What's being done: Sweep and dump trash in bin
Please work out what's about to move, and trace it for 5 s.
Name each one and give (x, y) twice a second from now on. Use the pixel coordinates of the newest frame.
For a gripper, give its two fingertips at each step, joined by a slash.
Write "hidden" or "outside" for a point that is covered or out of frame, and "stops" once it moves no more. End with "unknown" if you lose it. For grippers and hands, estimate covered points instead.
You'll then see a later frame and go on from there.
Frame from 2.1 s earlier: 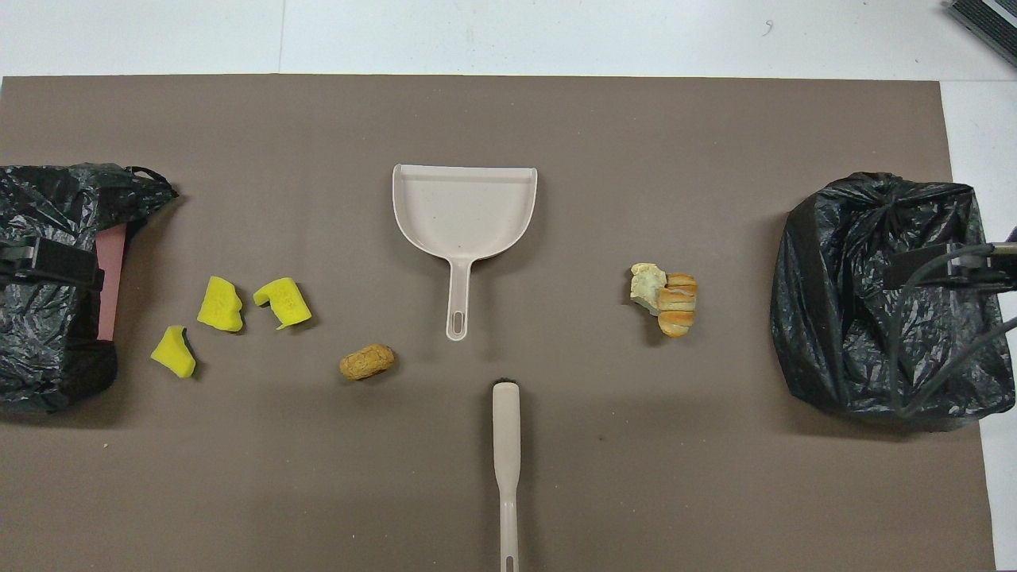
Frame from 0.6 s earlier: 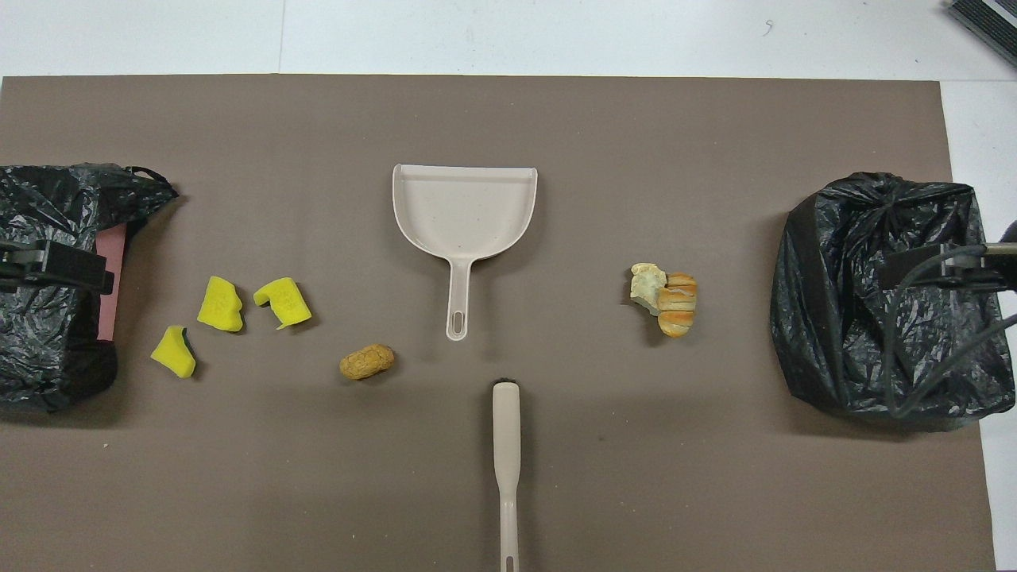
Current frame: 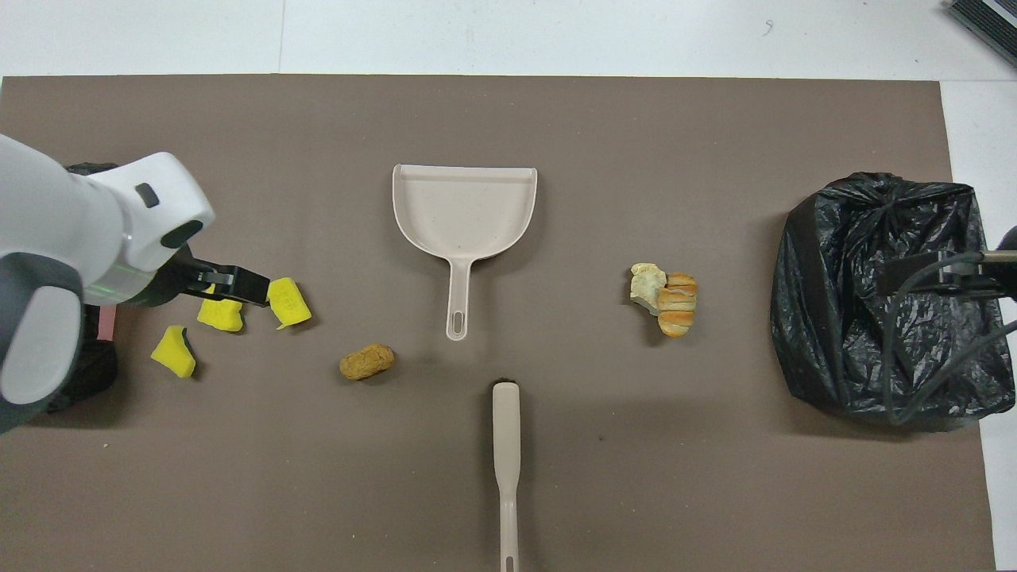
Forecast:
beige hand brush: (507, 474) (507, 474) (507, 474) (507, 474) (507, 474) (507, 474) (506, 474) (501, 474) (475, 475) (402, 453) (305, 403)
robot's left gripper: (253, 293)/(177, 282) (375, 338)/(306, 327) (471, 419)/(407, 408) (529, 493)/(467, 481) (533, 501)/(471, 493) (533, 505)/(472, 499) (528, 511)/(472, 497) (510, 510)/(493, 506) (480, 510)/(463, 507) (415, 482)/(397, 482) (326, 420)/(307, 422)

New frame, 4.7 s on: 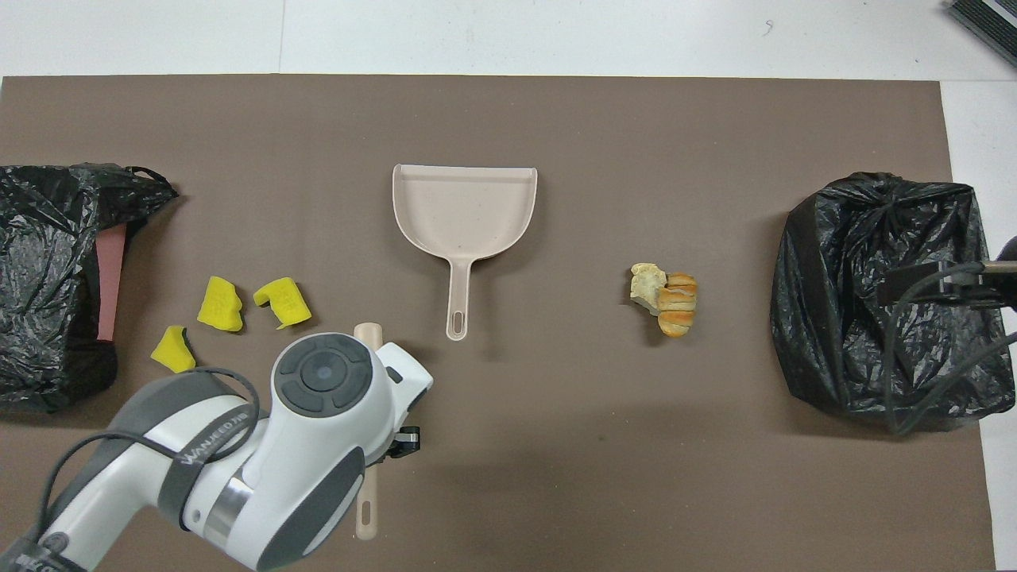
beige dustpan: (464, 222) (464, 222) (464, 222) (464, 222) (464, 222) (464, 222) (464, 222) (464, 222) (464, 220) (473, 201) (490, 186)
beige hand brush: (367, 426) (253, 385) (148, 359) (149, 382) (185, 368) (242, 359) (279, 360) (296, 364) (299, 365) stops
yellow sponge piece: (173, 351) (173, 351) (173, 351) (173, 360) (209, 350) (266, 341) (303, 344) (320, 348) (322, 348) (326, 350) (331, 351)
yellow-green sponge piece: (221, 305) (221, 305) (221, 305) (221, 305) (229, 300) (281, 293) (320, 295) (336, 298) (338, 300) (342, 301) (346, 302)
notched yellow-green sponge piece: (283, 302) (283, 302) (283, 302) (283, 302) (283, 302) (325, 302) (363, 305) (378, 307) (381, 307) (385, 307) (389, 308)
robot's left gripper: (381, 455)/(362, 456) (265, 395)/(246, 399) (160, 383)/(141, 390) (161, 409)/(143, 413) (195, 392)/(178, 393) (249, 382)/(233, 382) (288, 386)/(272, 385) (303, 390)/(287, 389) (304, 391)/(288, 390) (309, 393)/(293, 392) (312, 394)/(296, 393)
robot's right gripper: (972, 298)/(884, 295) (938, 300)/(850, 300) (781, 306)/(699, 307) (630, 297)/(560, 291) (543, 306)/(479, 297) (500, 304)/(441, 302) (492, 310)/(434, 315) (499, 293)/(442, 299) (485, 289)/(462, 291) (486, 274)/(467, 279) (559, 233)/(545, 247)

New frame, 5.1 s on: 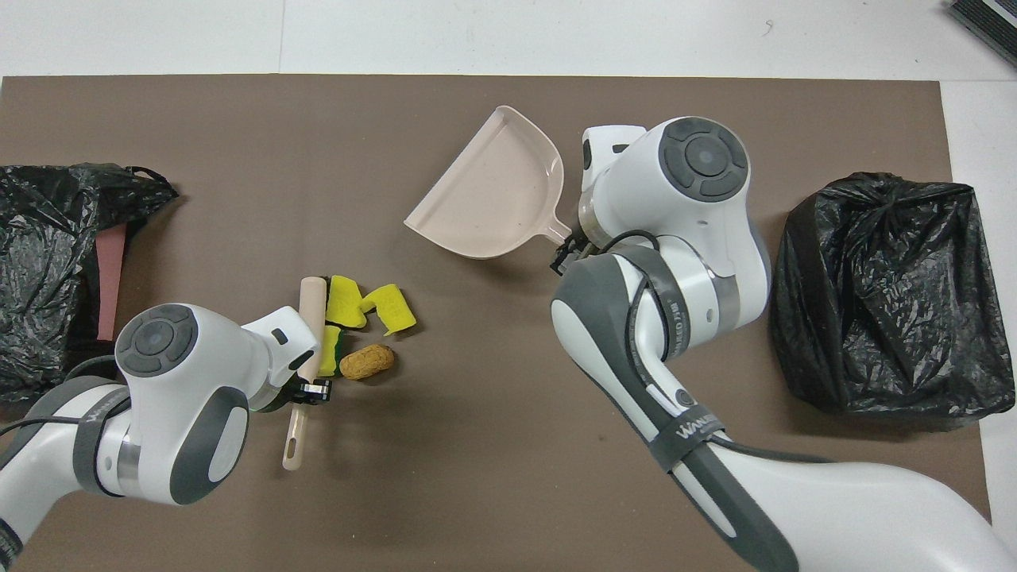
beige dustpan: (504, 195) (499, 277) (494, 324) (485, 337) (485, 335) (485, 335) (482, 334) (474, 332) stops
beige hand brush: (305, 369) (319, 379) (325, 384) (360, 392) (428, 396) (448, 399) (391, 421) (341, 377) (357, 355) (420, 378) (367, 349)
yellow sponge piece: (331, 351) (340, 359) (346, 364) (383, 372) (464, 378) (481, 380) (451, 377) (435, 372) (436, 372) (462, 373) (458, 373)
yellow-green sponge piece: (346, 302) (354, 308) (356, 311) (382, 309) (435, 283) (443, 281) (403, 314) (394, 323) (397, 323) (458, 338) (453, 337)
notched yellow-green sponge piece: (389, 308) (399, 307) (400, 307) (413, 300) (447, 272) (448, 272) (439, 291) (437, 289) (438, 289) (467, 291) (469, 289)
brown nugget: (367, 362) (376, 362) (381, 362) (412, 358) (501, 337) (502, 328) (502, 327) (491, 330) (468, 354) (495, 356) (496, 356)
robot's left gripper: (312, 394)/(296, 393) (329, 403)/(313, 404) (336, 408)/(320, 409) (373, 417)/(356, 419) (444, 419)/(428, 420) (463, 422)/(447, 424) (405, 448)/(387, 449) (354, 404)/(336, 406) (369, 379)/(353, 379) (428, 404)/(412, 403) (378, 374)/(362, 375)
robot's right gripper: (575, 236)/(562, 252) (587, 278)/(583, 298) (580, 313)/(581, 333) (566, 327)/(566, 347) (565, 328)/(565, 348) (564, 329)/(563, 348) (564, 329)/(563, 348) (555, 336)/(551, 355) stops

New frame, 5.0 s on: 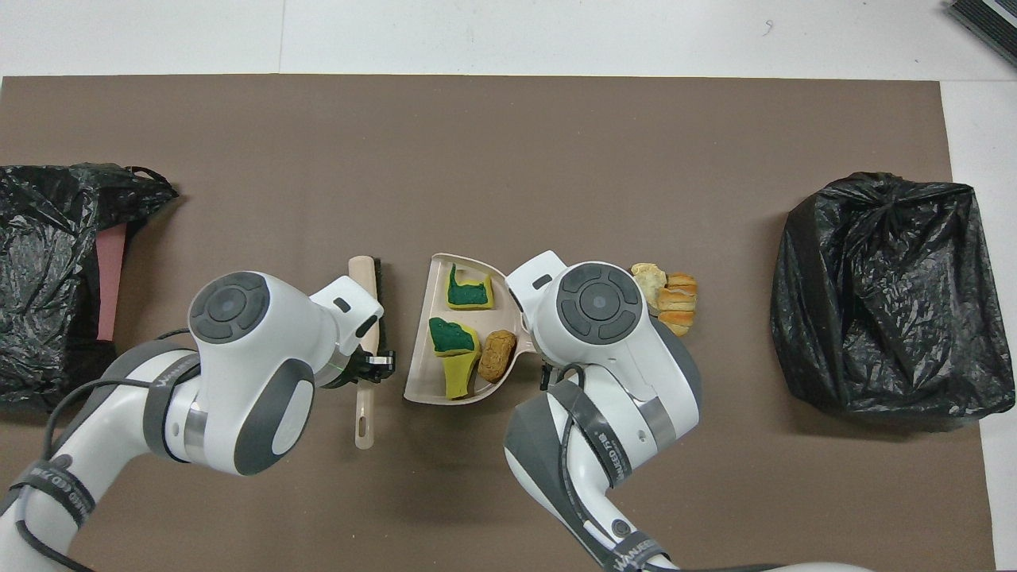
beige dustpan: (474, 332) (509, 295) (615, 261) (797, 265) (943, 288) (997, 311) (1001, 311) (1014, 289) (1014, 273) (1015, 273) (960, 282)
beige hand brush: (364, 348) (355, 353) (414, 427) (426, 455) (429, 458) (438, 459) stops
yellow sponge piece: (458, 373) (490, 337) (584, 307) (761, 309) (908, 331) (959, 354) (904, 368) stops
yellow-green sponge piece: (453, 337) (487, 297) (580, 263) (758, 265) (906, 288) (958, 308) (903, 310) (896, 300) (896, 300) (896, 300) hidden
notched yellow-green sponge piece: (469, 289) (506, 249) (606, 215) (779, 217) (928, 239) (976, 257) (968, 263) (962, 250) (917, 247) (915, 249) hidden
brown nugget: (496, 356) (531, 321) (630, 294) (810, 298) (963, 321) (1013, 338) (945, 350) (927, 348) (925, 348) (925, 348) hidden
robot's left gripper: (375, 372)/(359, 373) (366, 374)/(350, 377) (431, 449)/(414, 452) (443, 483)/(426, 487) (442, 483)/(424, 485) (449, 448)/(396, 458) (390, 359)/(329, 370) (284, 316)/(221, 318) (199, 273)/(129, 279) (134, 271)/(49, 270) (110, 270)/(20, 265)
robot's right gripper: (555, 336)/(551, 356) (592, 309)/(587, 329) (702, 285)/(694, 306) (894, 285)/(887, 307) outside outside outside outside outside outside outside

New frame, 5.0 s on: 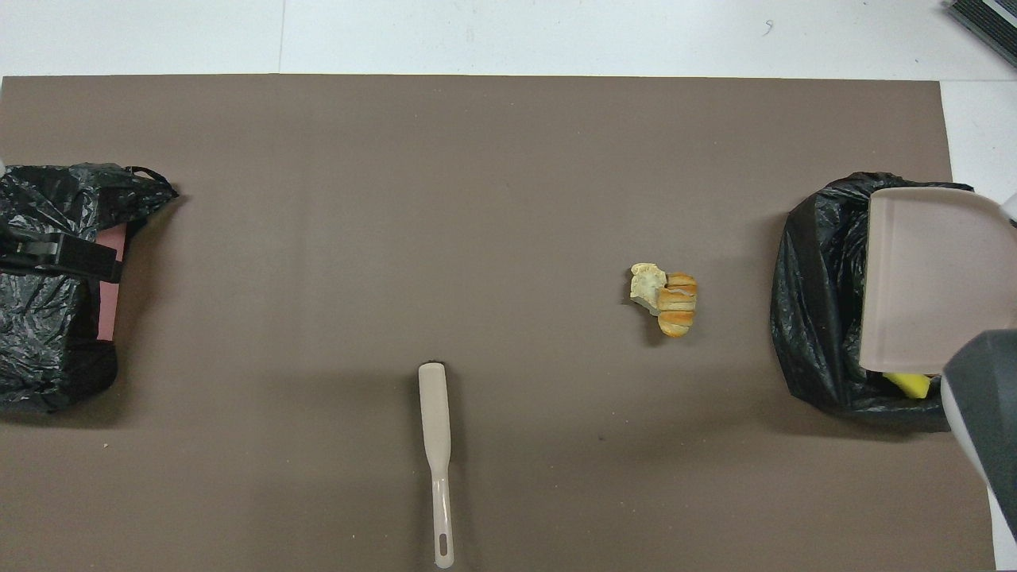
beige dustpan: (957, 283) (864, 264) (757, 253) (670, 237) (619, 227) (516, 214) (463, 205) (451, 204) stops
robot's left gripper: (110, 270)/(20, 265) (111, 270)/(21, 265) (110, 270)/(20, 265) (108, 270)/(18, 265) (107, 270)/(17, 265) (107, 270)/(17, 265) (111, 270)/(21, 264) (128, 244)/(40, 236) (188, 224)/(109, 214) (270, 199)/(198, 189) (387, 197)/(324, 202)
robot's right gripper: outside (998, 287)/(986, 313) (840, 306)/(821, 323) (710, 295)/(689, 304) (596, 291)/(575, 296) (537, 280)/(517, 283) (480, 270)/(460, 272) (476, 265)/(455, 267) (478, 265)/(453, 267) (523, 236)/(463, 240) (559, 309)/(490, 326)

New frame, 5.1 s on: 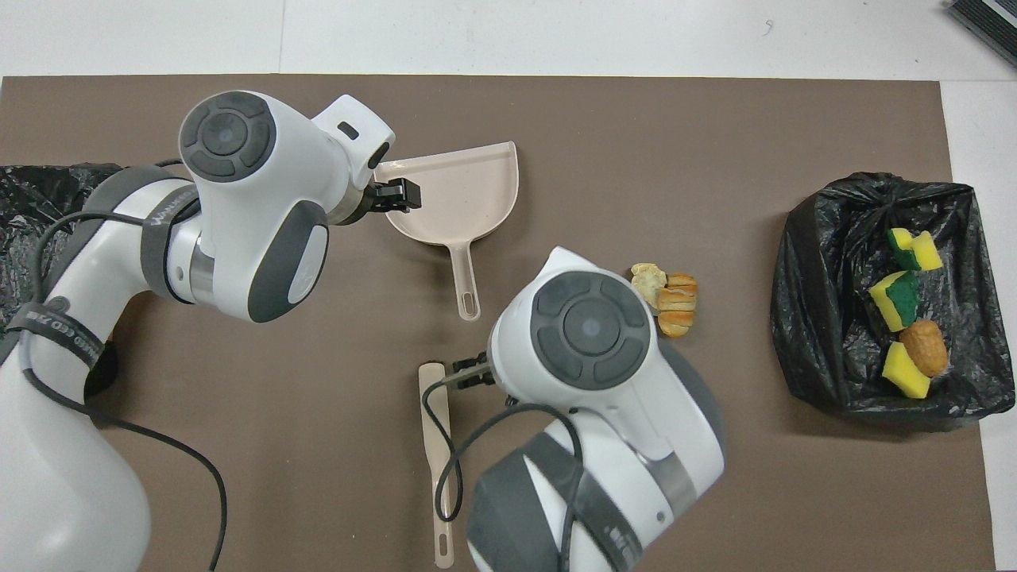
beige dustpan: (450, 205) (450, 205) (450, 205) (450, 205) (449, 203) (447, 199) (360, 170) (386, 211) (411, 264) (443, 301) (456, 314)
beige hand brush: (439, 459) (439, 459) (439, 459) (439, 459) (440, 459) (437, 461) (459, 450) (542, 413) (631, 370) (728, 333) (738, 324)
robot's left gripper: (401, 202)/(338, 208) (440, 227)/(378, 230) (469, 256)/(410, 258) (474, 274)/(436, 276) (459, 267)/(440, 268) (403, 242)/(382, 242) (310, 243)/(290, 235) (311, 249)/(300, 231) (317, 296)/(310, 277) (360, 332)/(357, 312) (367, 334)/(364, 314)
robot's right gripper: (549, 345)/(480, 364) (526, 458)/(461, 479) (488, 487)/(428, 505) (478, 490)/(421, 507) (458, 494)/(441, 499) (461, 497)/(444, 502) (480, 489)/(462, 494) (545, 473)/(526, 476) (638, 419)/(618, 419) (752, 372)/(732, 372) (766, 360)/(748, 361)

